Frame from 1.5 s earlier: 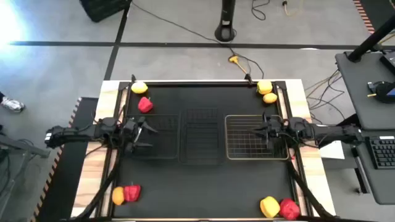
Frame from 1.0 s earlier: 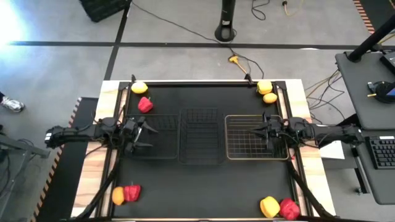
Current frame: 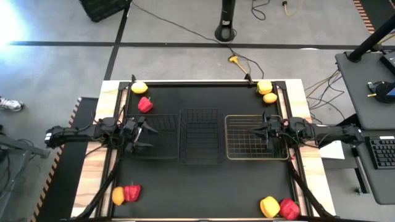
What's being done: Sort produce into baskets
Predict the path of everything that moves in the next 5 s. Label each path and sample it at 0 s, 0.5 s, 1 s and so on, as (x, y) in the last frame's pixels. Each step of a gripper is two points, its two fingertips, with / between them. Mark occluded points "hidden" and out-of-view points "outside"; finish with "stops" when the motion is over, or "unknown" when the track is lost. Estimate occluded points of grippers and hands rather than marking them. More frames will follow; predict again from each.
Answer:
left gripper: (158, 132)/(153, 146) (158, 132)/(153, 146) (158, 132)/(153, 146) (158, 132)/(153, 146) (158, 132)/(153, 146) (151, 118)/(148, 130) (138, 97)/(140, 105) (143, 83)/(150, 91) (137, 86)/(147, 91) (136, 95)/(150, 98) (136, 103)/(152, 106)

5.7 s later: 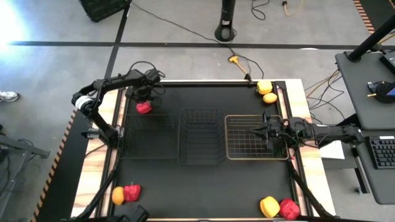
red bell pepper: (144, 107) (144, 107) (143, 108) (142, 104) (144, 99) (151, 113) (146, 131) (143, 142) (145, 141) (149, 140) (151, 140)
left gripper: (136, 104)/(153, 107) (136, 104)/(152, 107) (136, 106)/(151, 109) (135, 102)/(150, 105) (138, 97)/(151, 101) (147, 110)/(157, 118) (146, 127)/(147, 137) (145, 137)/(142, 148) (146, 136)/(144, 147) (149, 134)/(149, 146) (151, 135)/(149, 149)

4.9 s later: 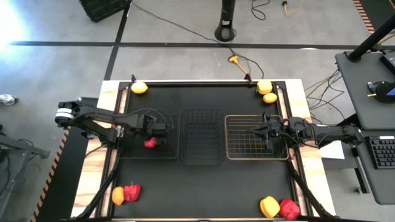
red bell pepper: (131, 193) (131, 193) (131, 193) (131, 193) (131, 194) (132, 195) (135, 196) (136, 197) hidden (160, 137) (161, 138)
left gripper: (151, 133)/(151, 147) (149, 148)/(141, 162) (145, 165)/(131, 177) (139, 184)/(124, 194) (139, 188)/(124, 198) (141, 190)/(126, 199) (142, 192)/(128, 200) (149, 180)/(137, 189) (160, 149)/(154, 160) (162, 131)/(160, 143) (163, 133)/(161, 145)

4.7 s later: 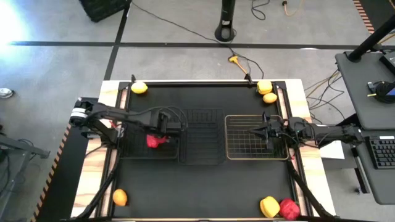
red bell pepper: (160, 137) (161, 139) (163, 145) (163, 147) (163, 150) stops
left gripper: (162, 131)/(160, 143) (164, 134)/(161, 146) (165, 132)/(162, 149) (187, 135)/(185, 154) (210, 138)/(208, 159) (219, 141)/(219, 162) (208, 135)/(210, 155) (191, 133)/(191, 152) (184, 135)/(182, 154) (190, 135)/(189, 154) (195, 135)/(197, 154)
right gripper: (248, 130)/(252, 135) (248, 130)/(252, 135) (248, 130)/(252, 135) (248, 130)/(252, 135) (248, 130)/(252, 135) (249, 129)/(254, 134) (256, 123)/(259, 129) (244, 135)/(246, 141) (232, 158)/(235, 164) (244, 179)/(250, 186) (256, 200)/(265, 208)

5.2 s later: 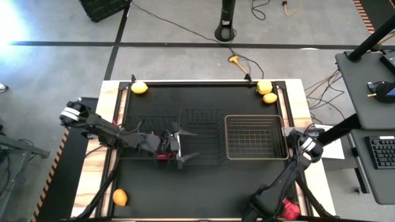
large red bell pepper: (289, 209) (289, 209) (289, 210) (289, 210) (289, 210) (267, 196) hidden hidden hidden (231, 196) (201, 191)
yellow bell pepper: hidden hidden (268, 209) hidden hidden (246, 187) (239, 177) stops
left gripper: (197, 134)/(199, 154) (199, 136)/(200, 154) (200, 138)/(202, 155) (200, 138)/(201, 155) (197, 138)/(198, 155) (190, 133)/(191, 151) (190, 133)/(191, 151) (189, 132)/(190, 151) (182, 131)/(183, 150) (172, 147)/(169, 167) (156, 173)/(146, 194)
right gripper: (260, 208)/(271, 217) (269, 207)/(281, 217) (278, 206)/(291, 217) (280, 205)/(294, 216) (281, 204)/(294, 216) (260, 189)/(272, 204) (255, 187)/(265, 202) (255, 187)/(265, 202) (250, 188)/(259, 204) (228, 188)/(235, 204) (200, 182)/(204, 199)

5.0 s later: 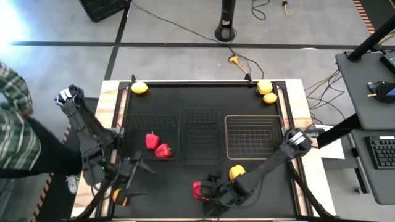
large red bell pepper: (201, 191) (196, 192) (191, 194) (187, 193) (190, 193) (191, 193) (189, 188) (188, 186) (185, 192) (165, 188) (154, 139)
left gripper: (156, 173)/(146, 194) (159, 185)/(146, 206) (170, 178)/(163, 199) (182, 180)/(175, 200) (189, 183)/(184, 203) (191, 183)/(186, 202) (189, 179)/(185, 198) (189, 177)/(185, 195) (186, 183)/(181, 200) (165, 179)/(160, 198) (149, 131)/(157, 147)
right gripper: (200, 182)/(204, 199) (195, 183)/(199, 200) (192, 185)/(195, 202) (189, 185)/(191, 201) (192, 184)/(194, 202) (193, 184)/(195, 201) (191, 180)/(193, 197) (190, 178)/(191, 195) (187, 179)/(188, 202) (201, 190)/(204, 211) (204, 188)/(207, 209)

